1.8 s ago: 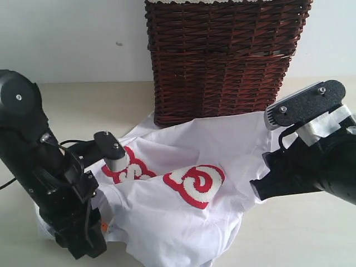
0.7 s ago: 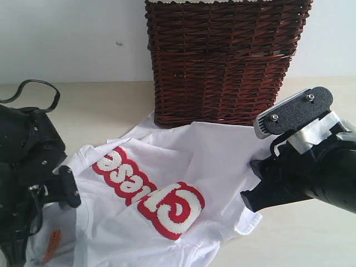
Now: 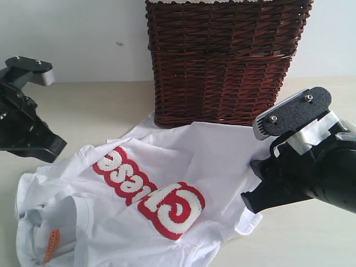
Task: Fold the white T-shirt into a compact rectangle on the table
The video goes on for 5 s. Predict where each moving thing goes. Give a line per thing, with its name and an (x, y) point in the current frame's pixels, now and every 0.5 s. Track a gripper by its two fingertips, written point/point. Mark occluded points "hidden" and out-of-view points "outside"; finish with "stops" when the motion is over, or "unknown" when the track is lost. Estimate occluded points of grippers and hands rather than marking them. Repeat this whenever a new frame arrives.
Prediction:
white T-shirt with red lettering: (149, 197) (149, 197) (136, 197) (134, 200) (134, 201) (137, 201) (141, 202) (139, 205) (132, 207) (125, 210) (121, 211)
robot's left gripper: (55, 159)/(55, 159) (117, 216)/(117, 216) (34, 251)/(35, 251) (8, 237)/(8, 237) (25, 189)/(25, 190) (42, 185)/(42, 186) (71, 206)/(71, 206) (86, 263)/(86, 264) (5, 257)/(5, 257) (93, 182)/(93, 182) (177, 182)/(177, 182)
robot's right gripper: (251, 168)/(279, 151) (265, 159)/(266, 159) (271, 141)/(272, 141) (253, 165)/(270, 151) (235, 195)/(272, 168) (203, 230)/(237, 204) (291, 163)/(338, 151) (319, 153)/(319, 153) (309, 156)/(309, 156) (294, 161)/(294, 161) (291, 162)/(292, 162)

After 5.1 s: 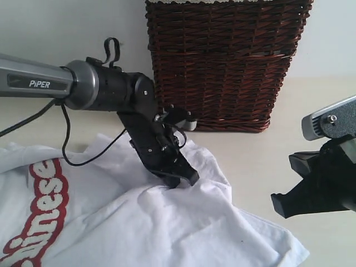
white T-shirt with red lettering: (121, 211) (116, 218) (116, 218) (116, 218) (117, 218) (122, 215) (121, 216) (116, 218) (116, 218) (118, 217) (121, 215)
brown wicker basket: (222, 62) (222, 62) (222, 62) (222, 62) (224, 63) (233, 65) (239, 67) (240, 70) (240, 70) (233, 66) (224, 61)
robot's left gripper: (178, 190)/(178, 190) (181, 195)/(181, 195) (57, 154)/(57, 154) (44, 138)/(45, 138) (46, 136)/(46, 136) (52, 138)/(53, 138) (76, 138)/(76, 138) (82, 137)/(82, 137) (114, 122)/(115, 122) stops
robot's right gripper: (291, 162)/(291, 162) (290, 162)/(290, 162) (194, 139)/(194, 139) (193, 160)/(194, 160) (211, 169)/(211, 169) (246, 179)/(246, 179) (227, 216)/(227, 216) (211, 227)/(212, 227) (198, 180)/(220, 164) (222, 86)/(239, 84) (220, 40)/(239, 38)

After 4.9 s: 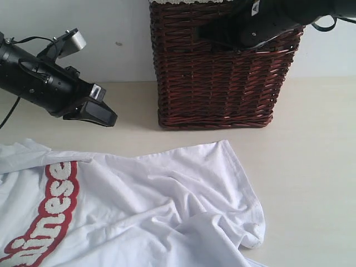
white T-shirt with red lettering: (121, 215) (121, 215) (121, 215) (126, 214) (144, 209) (144, 209) (143, 208) (140, 202) (136, 201) stops
robot's left gripper: (113, 123)/(116, 123) (113, 122)/(116, 122) (112, 119)/(115, 119) (67, 140)/(71, 140) (42, 147)/(46, 148) (46, 150)/(71, 160) (57, 149)/(77, 156) (75, 121)/(76, 121) (73, 84)/(84, 88) (23, 137)/(40, 141) outside/(17, 179)
robot's right gripper: (217, 39)/(236, 37) (233, 79)/(236, 79) (242, 170)/(243, 170) (217, 158)/(217, 158) (252, 151)/(252, 151) stops

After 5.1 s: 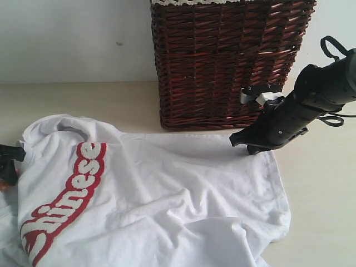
robot's left gripper: outside/(17, 180) outside outside outside outside outside/(2, 207) outside/(4, 249) (17, 244)/(22, 246) outside outside outside
robot's right gripper: (253, 153)/(253, 153) (253, 152)/(253, 152) (255, 144)/(256, 144) (247, 153)/(261, 150) (247, 186)/(250, 184) (234, 263)/(234, 263) (221, 237)/(222, 237) (246, 218)/(246, 217) (269, 208)/(269, 208) stops

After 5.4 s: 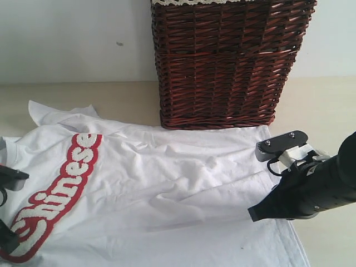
white T-shirt with red lettering: (142, 201) (142, 201) (142, 201) (138, 204) (136, 205) (136, 206) (136, 206) (137, 205) (140, 204) stops
robot's left gripper: outside outside outside outside outside outside outside outside (37, 148)/(45, 174) (15, 171)/(41, 181) (23, 250)/(47, 265)

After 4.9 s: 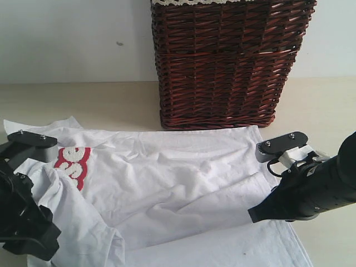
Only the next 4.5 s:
white T-shirt with red lettering: (142, 203) (142, 203) (142, 203) (142, 203) (142, 203) (141, 204) (140, 204) (138, 205) (138, 208) (137, 211)
robot's left gripper: (33, 241)/(56, 253) (34, 252)/(58, 265) outside (16, 257)/outside (38, 257)/(46, 261) outside outside outside outside outside

